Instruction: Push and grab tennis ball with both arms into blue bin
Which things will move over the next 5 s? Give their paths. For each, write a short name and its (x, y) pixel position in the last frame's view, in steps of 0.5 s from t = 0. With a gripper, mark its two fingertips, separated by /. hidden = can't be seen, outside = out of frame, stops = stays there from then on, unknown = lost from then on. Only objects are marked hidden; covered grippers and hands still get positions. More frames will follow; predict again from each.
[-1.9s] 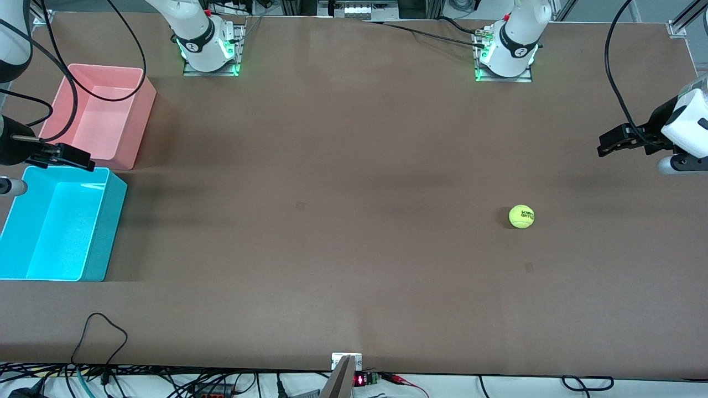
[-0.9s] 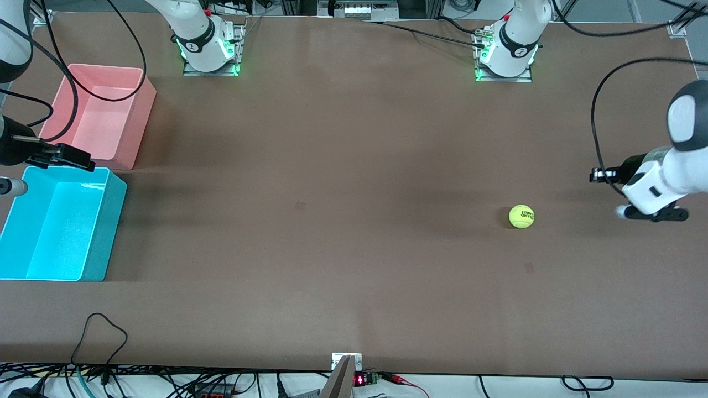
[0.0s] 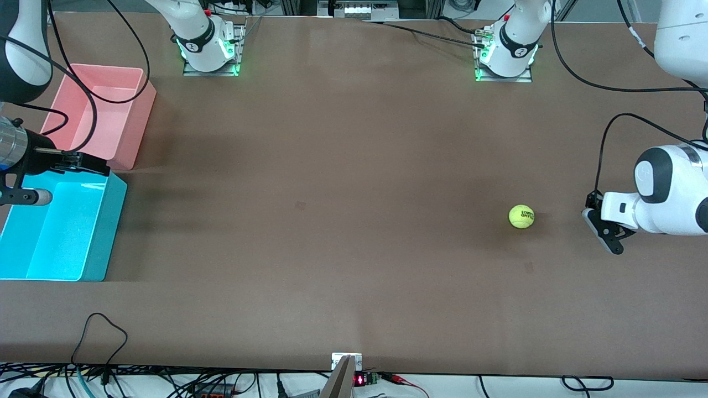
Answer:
yellow tennis ball: (521, 217) (521, 217) (507, 214) (474, 207) (410, 191) (366, 178) (324, 167) (300, 162) (291, 158) stops
robot's left gripper: (584, 211)/(584, 211) (580, 220)/(580, 220) (561, 219)/(561, 219) (490, 221)/(490, 221) (531, 224)/(531, 224) (552, 232)/(553, 234) (550, 223)/(563, 245) (535, 214)/(570, 236) (570, 222)/(614, 228) (589, 203)/(635, 203) (611, 176)/(657, 174)
robot's right gripper: (66, 170)/(107, 172) (93, 165)/(133, 165) (130, 173)/(165, 171) (159, 175)/(191, 173) (167, 173)/(198, 170) (191, 168)/(221, 163) (218, 151)/(246, 144) (245, 141)/(270, 131) (257, 147)/(282, 136) (266, 150)/(290, 138) (276, 159)/(300, 146)

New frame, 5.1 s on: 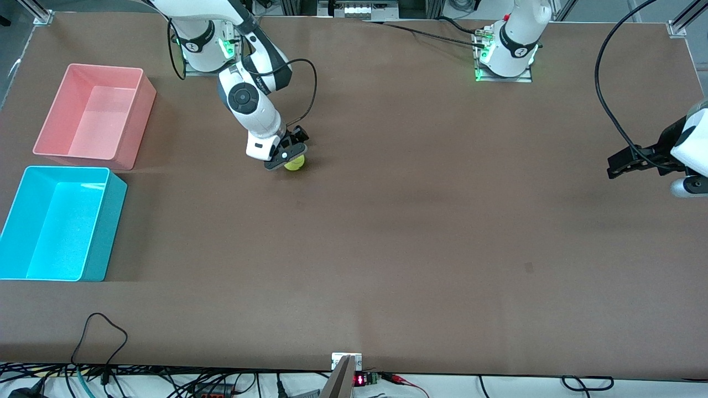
yellow tennis ball: (293, 159) (297, 160) (297, 160) (297, 161) (299, 161) (291, 171) (233, 187) (133, 193) (78, 187) stops
robot's left gripper: (611, 174)/(657, 172) (596, 166)/(639, 165) (598, 162)/(641, 160) (605, 161)/(649, 159) (602, 160)/(646, 158) stops
robot's right gripper: (277, 160)/(301, 147) (280, 163)/(304, 150) (282, 166)/(306, 152) (285, 167)/(309, 153) (290, 167)/(307, 157) (282, 177)/(300, 168) (225, 190)/(246, 184) (125, 196)/(149, 195) (65, 187)/(89, 186) (66, 190)/(88, 188) (62, 185)/(84, 184)

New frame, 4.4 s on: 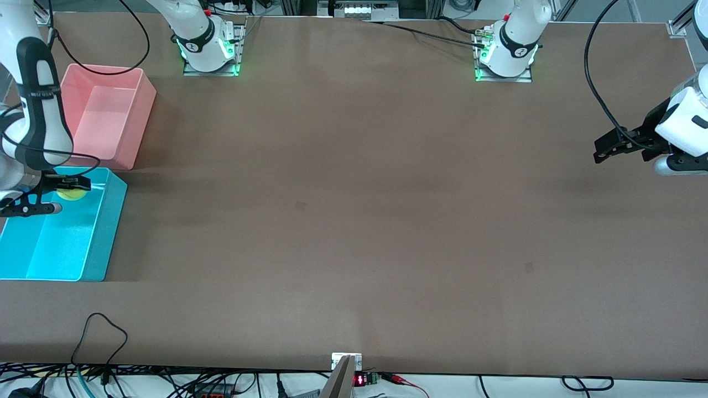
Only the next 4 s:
robot's right gripper: (65, 189)/(88, 188) (64, 185)/(85, 184) (64, 185)/(85, 184) (59, 197)/(90, 194) (30, 206)/(68, 198) (49, 172)/(92, 163) (72, 154)/(117, 148) (66, 152)/(111, 148) (55, 151)/(101, 149)

